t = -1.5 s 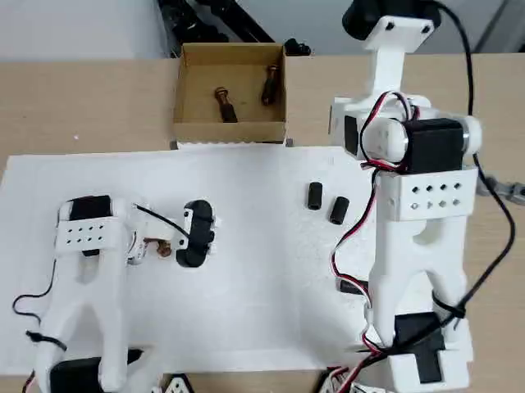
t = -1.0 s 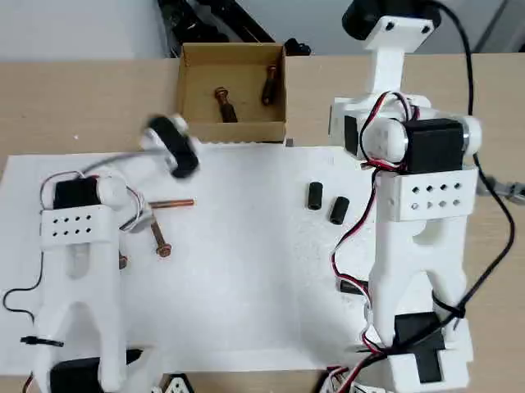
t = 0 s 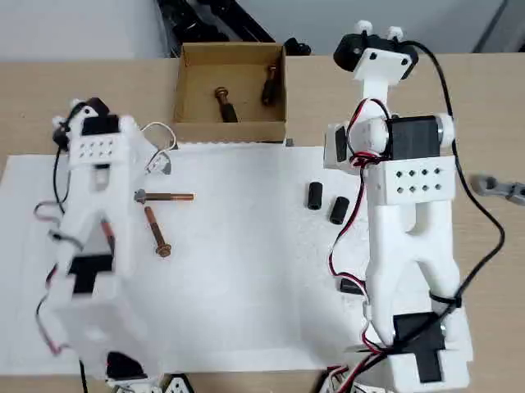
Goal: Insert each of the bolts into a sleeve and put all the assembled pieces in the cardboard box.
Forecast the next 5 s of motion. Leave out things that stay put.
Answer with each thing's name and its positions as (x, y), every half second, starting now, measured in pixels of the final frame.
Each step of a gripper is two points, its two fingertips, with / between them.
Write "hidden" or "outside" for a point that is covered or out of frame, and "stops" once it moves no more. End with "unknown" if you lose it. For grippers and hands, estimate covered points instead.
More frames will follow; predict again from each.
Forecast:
copper bolt: (165, 196) (165, 196) (165, 196) (165, 198) (166, 200) (165, 197) (151, 189) (150, 154) (164, 101) (159, 95) (143, 118)
copper bolt: (157, 232) (157, 232) (157, 232) (157, 232) (157, 232) (157, 232) (151, 232) hidden hidden hidden (147, 233)
left gripper: (168, 172)/(139, 196) (169, 170)/(142, 194) (169, 168)/(145, 191) (170, 172)/(146, 196) (172, 177)/(147, 202) (174, 186)/(153, 203) (158, 186)/(146, 196) (155, 156)/(146, 161) (168, 109)/(158, 111) (164, 102)/(153, 102) (150, 119)/(137, 119)
right gripper: (330, 158)/(353, 160) (330, 158)/(353, 160) (330, 158)/(353, 160) (329, 157)/(352, 160) (329, 157)/(352, 159) (329, 156)/(352, 159) (329, 156)/(352, 159) (324, 164)/(346, 168) (315, 178)/(337, 183) (307, 179)/(330, 185) (302, 175)/(326, 181)

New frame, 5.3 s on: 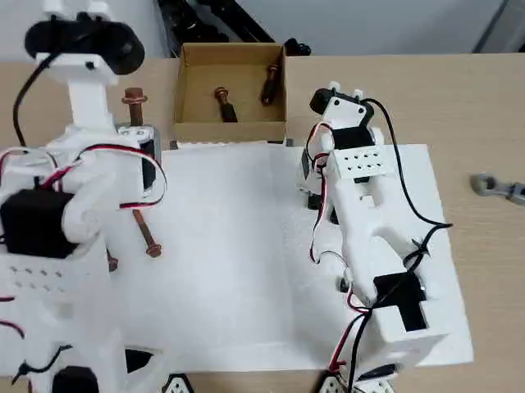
copper bolt: (136, 130) (137, 134) (137, 134) (137, 134) (133, 129) (127, 120) (133, 112) (189, 105) (245, 99) (290, 94) (291, 99)
black sleeve: (315, 196) hidden hidden hidden hidden hidden (315, 161) (309, 162) (304, 163) (299, 164) (299, 165)
left gripper: (143, 129)/(130, 129) (144, 133)/(130, 133) (144, 133)/(130, 133) (144, 133)/(130, 133) (140, 125)/(126, 125) (134, 111)/(118, 112) (140, 99)/(124, 100) (197, 93)/(180, 93) (255, 87)/(236, 86) (301, 84)/(282, 82) (302, 90)/(283, 88)
right gripper: (301, 176)/(325, 183) (288, 192)/(321, 194) (296, 193)/(321, 195) (304, 194)/(322, 196) (307, 190)/(323, 190) (305, 182)/(324, 179) (303, 176)/(324, 169) (298, 176)/(319, 169) (292, 176)/(313, 168) (288, 176)/(309, 168) (288, 177)/(309, 169)

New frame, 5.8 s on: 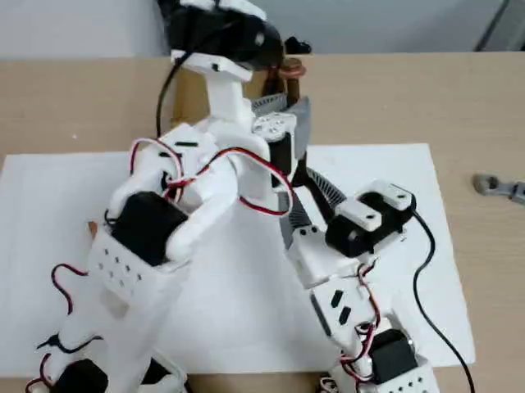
copper bolt: (294, 107) (293, 109) (292, 111) (298, 114) (300, 117) (293, 119) (294, 131) (295, 143) (297, 163) (308, 137) (289, 82)
black sleeve: (298, 166) (298, 166) (299, 165) (298, 166) (298, 167) (298, 166) (297, 166) (297, 166) (296, 165) (308, 134) (288, 79)
left gripper: (304, 99)/(286, 97) (303, 101)/(285, 99) (302, 102)/(284, 101) (309, 108)/(290, 106) (312, 112)/(293, 110) (304, 113)/(284, 111) (304, 116)/(278, 113) (305, 119)/(272, 114) (286, 108)/(254, 107) (188, 114)/(160, 113) (135, 125)/(111, 125)
right gripper: (287, 178)/(308, 170) (287, 177)/(308, 169) (287, 176)/(308, 168) (287, 177)/(309, 170) (287, 178)/(309, 171) (287, 177)/(308, 169) (287, 176)/(308, 168) (286, 175)/(308, 168) (286, 174)/(307, 167) (295, 143)/(319, 138) (277, 90)/(300, 85)

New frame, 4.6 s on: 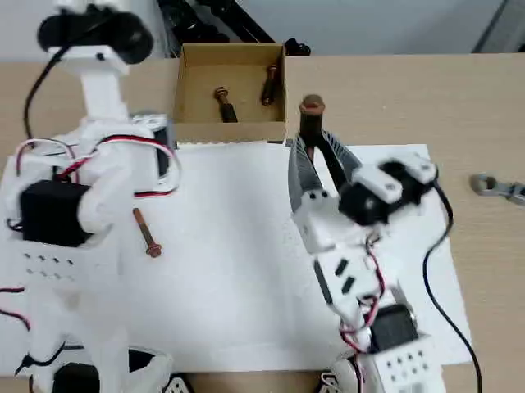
copper bolt: (311, 129) (286, 77) (273, 61) (266, 73) (260, 81) hidden (256, 106) stops
copper bolt: hidden (103, 246) (103, 246) (103, 246) (103, 246) (103, 246) (103, 246) (103, 246) (104, 247) (103, 245) (137, 223)
black sleeve: (311, 127) (285, 75) (272, 58) (265, 72) (260, 80) hidden (255, 104) stops
assembled bolt with black sleeve: (226, 107) (226, 107) (226, 107) (226, 107) (226, 108) (225, 109) (218, 111) stops
left gripper: (164, 116)/(138, 115) (135, 125)/(110, 125) (132, 128)/(107, 128) (136, 137)/(112, 137) (133, 146)/(109, 147) (113, 167)/(89, 172) (102, 192)/(79, 200) (106, 221)/(84, 230) (111, 238)/(95, 243) (109, 238)/(98, 240) (134, 238)/(125, 233)
right gripper: (298, 136)/(322, 131) (275, 85)/(297, 81) (263, 67)/(282, 64) (256, 79)/(275, 76) (251, 86)/(273, 82) (256, 89)/(285, 86) (275, 123)/(307, 118) (301, 154)/(334, 149) (315, 169)/(348, 165) stops

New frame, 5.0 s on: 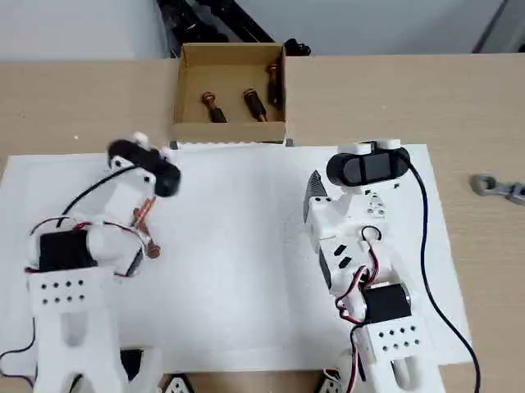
copper bolt: (137, 223) (137, 205) (157, 174) (177, 186) (183, 191) (183, 191) (183, 191) (183, 191) (183, 191) (172, 192) (176, 167)
copper bolt: (146, 233) (146, 233) (146, 233) (146, 233) (146, 233) (146, 233) (146, 233) (146, 233) (146, 233) (139, 238) (136, 241)
left gripper: (134, 238)/(125, 233) (127, 216)/(122, 207) (148, 183)/(144, 173) (167, 197)/(164, 182) (178, 209)/(168, 182) (195, 192)/(162, 184) (199, 188)/(158, 207) (198, 183)/(165, 208) (196, 182)/(173, 206) (180, 189)/(167, 201) (183, 165)/(172, 173)
right gripper: (316, 171)/(349, 168) (316, 171)/(349, 168) (350, 161)/(381, 163) (354, 173)/(386, 177) (354, 179)/(386, 182) (354, 179)/(386, 182) (354, 180)/(386, 183) (353, 185)/(385, 188) stops

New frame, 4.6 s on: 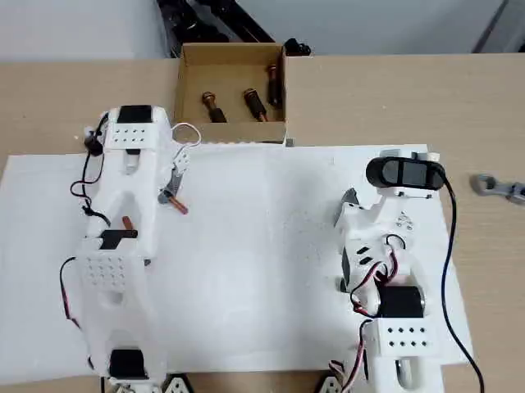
copper bolt: (167, 193) (179, 170) (186, 182) (192, 195) (193, 194) (195, 193) (189, 179) (178, 160) (170, 153) (166, 154) (162, 155)
copper bolt: (136, 241) (136, 241) (136, 241) (136, 241) hidden hidden hidden hidden (128, 232) hidden hidden
left gripper: (173, 191)/(163, 200) (185, 167)/(174, 172) (194, 180)/(180, 177) (201, 198)/(182, 191) (203, 192)/(187, 187) (204, 187)/(191, 184) (198, 172)/(185, 169) (187, 153)/(174, 150) (178, 146)/(166, 143) (174, 147)/(161, 145) (171, 148)/(157, 146)
right gripper: (352, 188)/(384, 191) (352, 188)/(384, 191) (352, 188)/(384, 191) (352, 189)/(384, 191) (352, 189)/(384, 192) (352, 190)/(384, 192) (338, 187)/(370, 192) (337, 175)/(366, 185) (334, 173)/(362, 184) (326, 189)/(355, 199) (320, 201)/(349, 210)

